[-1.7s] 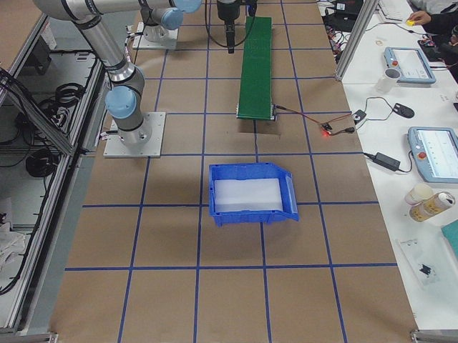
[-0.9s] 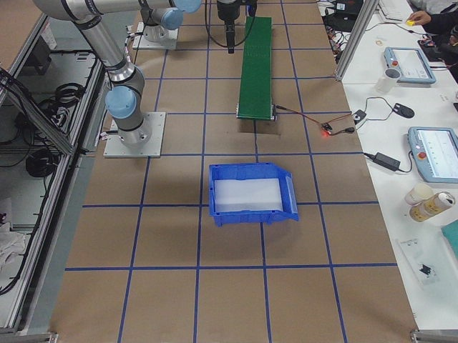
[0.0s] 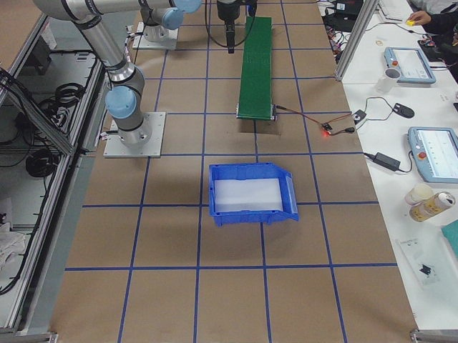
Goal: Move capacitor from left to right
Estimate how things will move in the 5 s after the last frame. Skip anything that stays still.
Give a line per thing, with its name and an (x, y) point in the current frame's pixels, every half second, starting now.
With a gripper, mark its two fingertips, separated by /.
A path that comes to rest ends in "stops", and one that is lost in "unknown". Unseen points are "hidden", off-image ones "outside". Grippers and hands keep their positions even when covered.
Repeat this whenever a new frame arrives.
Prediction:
small dark cylindrical capacitor: hidden hidden hidden hidden hidden hidden (265, 13) (263, 17) (260, 18) (257, 19) (255, 28)
robot's left gripper: outside outside outside outside/(265, 2) (260, 7)/(265, 11) (260, 11)/(268, 14) (262, 14)/(270, 16) (260, 18)/(268, 19) (257, 20)/(265, 21) (252, 14)/(262, 17) (251, 13)/(265, 17)

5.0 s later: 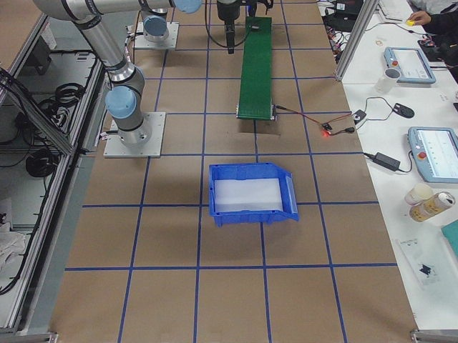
robot's left gripper: (251, 13)/(265, 16) (251, 9)/(265, 12) outside/(265, 2) outside/(262, 1) outside outside outside outside outside outside outside
robot's right gripper: (231, 39)/(232, 53) (232, 43)/(232, 57) (237, 61)/(238, 75) (246, 76)/(247, 89) (248, 77)/(247, 92) (250, 79)/(249, 95) (252, 79)/(251, 95) (252, 79)/(252, 96) (252, 80)/(252, 96) (255, 79)/(253, 95) (256, 79)/(254, 95)

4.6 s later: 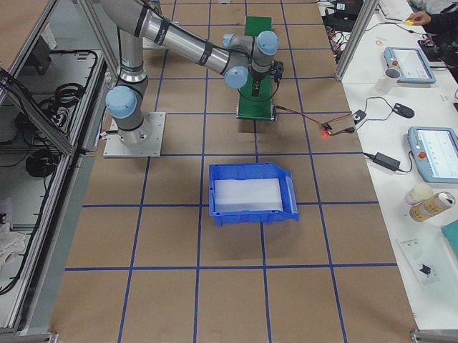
small dark cylindrical capacitor: hidden hidden hidden (250, 87) (250, 93) (257, 96) (259, 112) (253, 152) (248, 178) (245, 194) (249, 197)
robot's right gripper: (256, 79)/(254, 95) (256, 79)/(254, 95) (256, 79)/(255, 95) (257, 79)/(255, 93) (254, 86)/(253, 97) (252, 94)/(252, 99) (261, 97)/(262, 102) (257, 134)/(260, 140) (246, 178)/(250, 185) (242, 190)/(247, 197) (241, 166)/(252, 183)

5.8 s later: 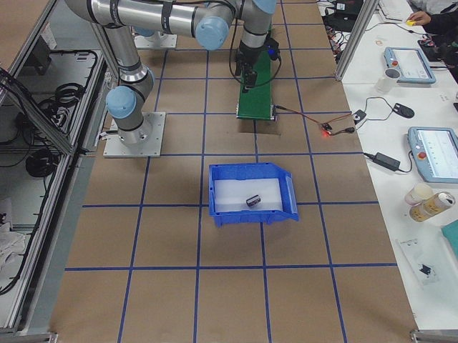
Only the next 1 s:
robot's right gripper: (238, 78)/(244, 94) (230, 52)/(233, 66) (229, 50)/(231, 64)

